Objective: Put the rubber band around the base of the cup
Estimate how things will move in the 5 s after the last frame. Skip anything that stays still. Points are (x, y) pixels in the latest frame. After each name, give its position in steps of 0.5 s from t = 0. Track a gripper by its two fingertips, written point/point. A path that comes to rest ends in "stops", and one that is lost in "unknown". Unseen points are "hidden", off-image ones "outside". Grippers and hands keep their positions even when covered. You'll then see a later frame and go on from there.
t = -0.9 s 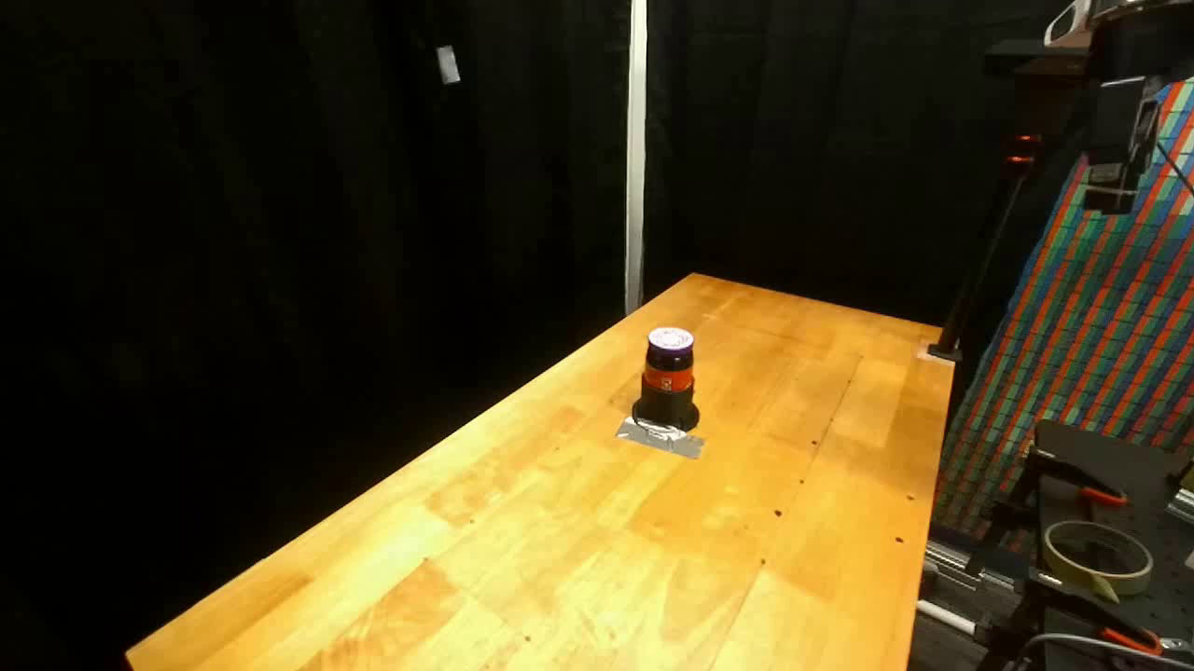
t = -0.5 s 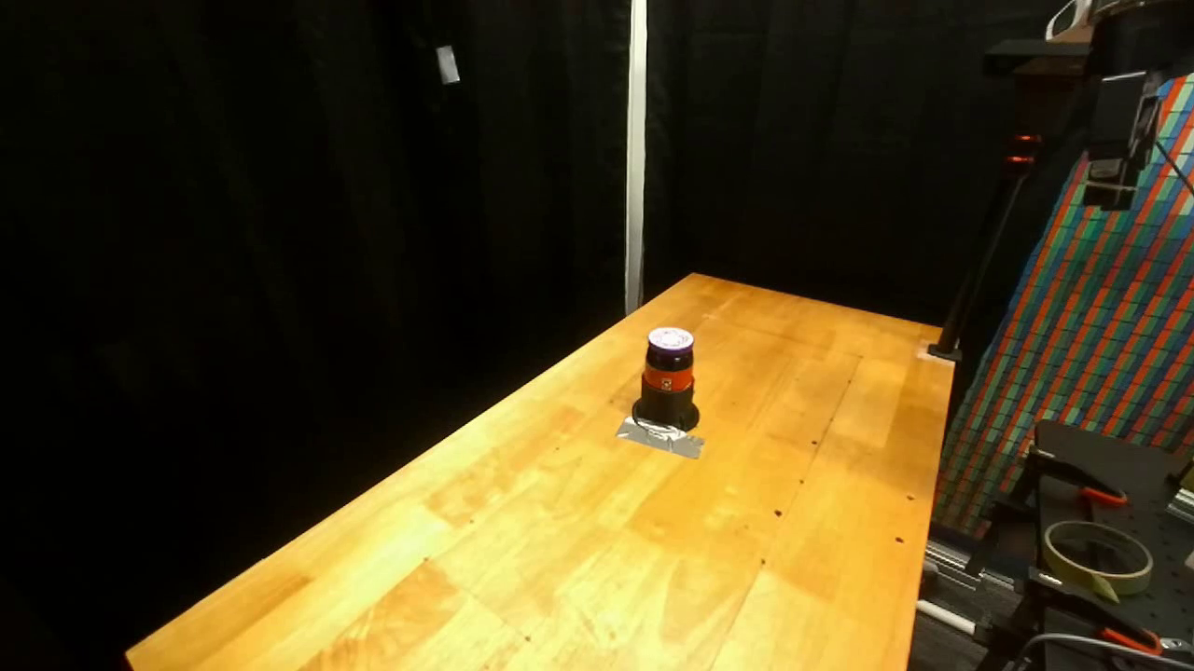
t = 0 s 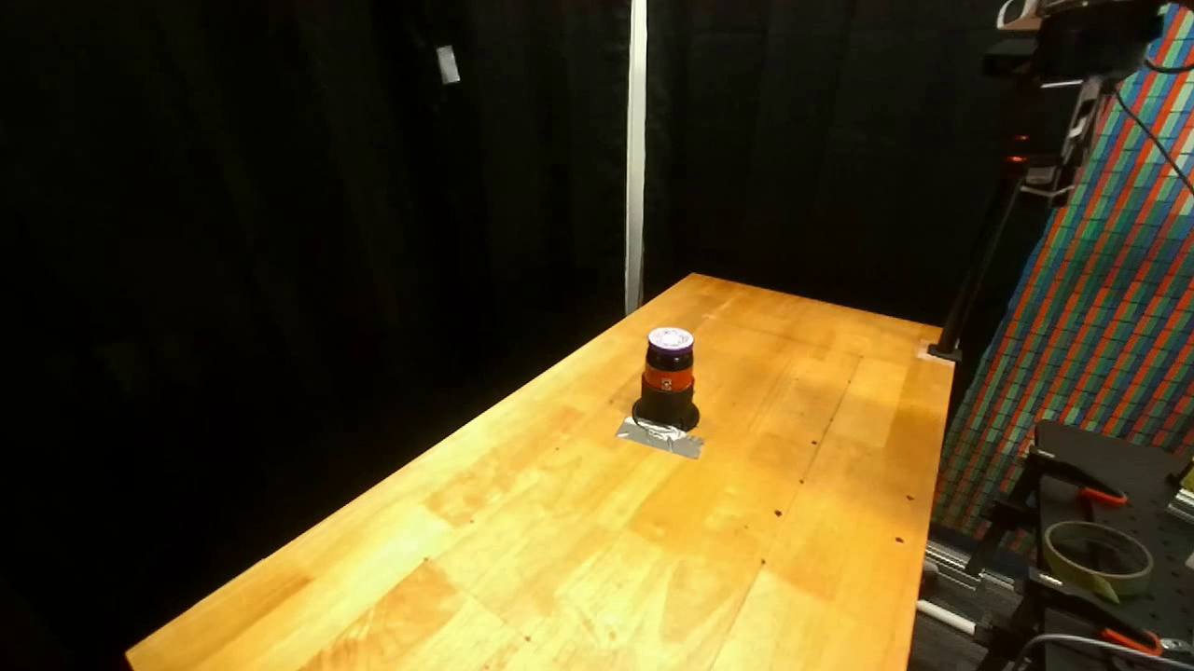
rubber band: (1048, 190) (863, 221) (738, 263) (683, 302) (666, 326) (672, 334) (678, 341) (682, 348) (684, 354) stops
gripper: (1049, 205)/(1030, 211) (860, 226)/(833, 238) (744, 263)/(714, 279) (694, 302)/(663, 319) (676, 320)/(644, 339) (672, 326)/(640, 346) (679, 336)/(646, 356) (712, 353)/(680, 374) (724, 360)/(691, 380) (719, 369)/(686, 390) (717, 379)/(696, 393)

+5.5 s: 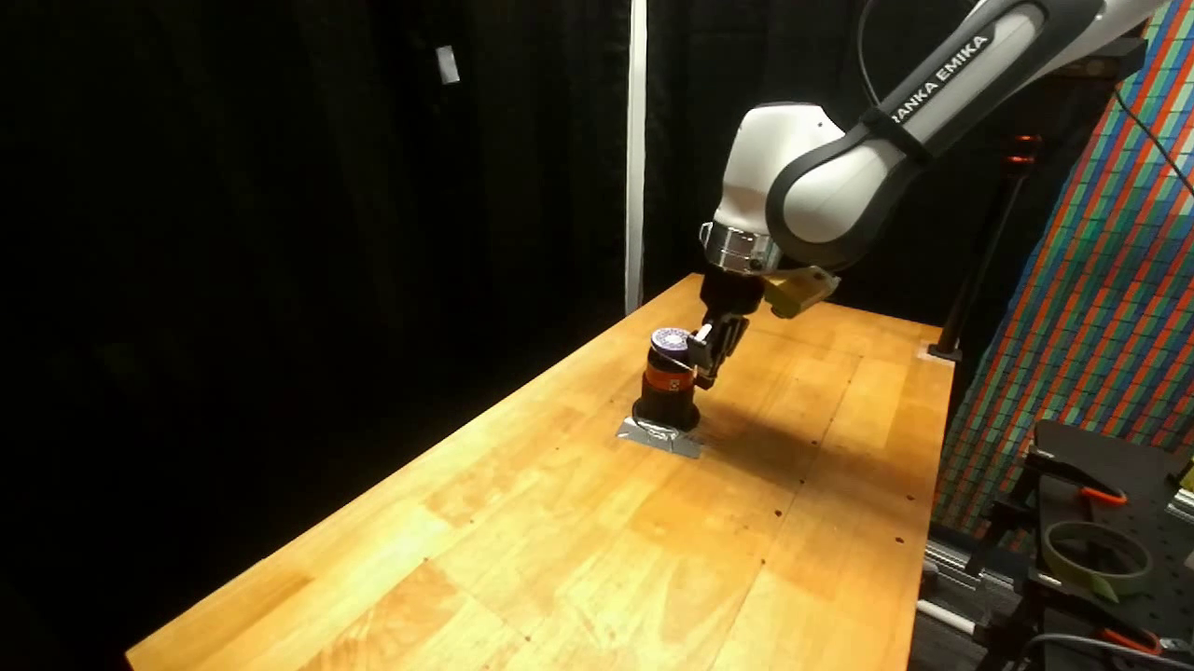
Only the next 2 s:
gripper: (705, 385)/(701, 387) (702, 382)/(698, 384) (706, 365)/(703, 368) (708, 349)/(705, 351) (716, 343)/(711, 346)

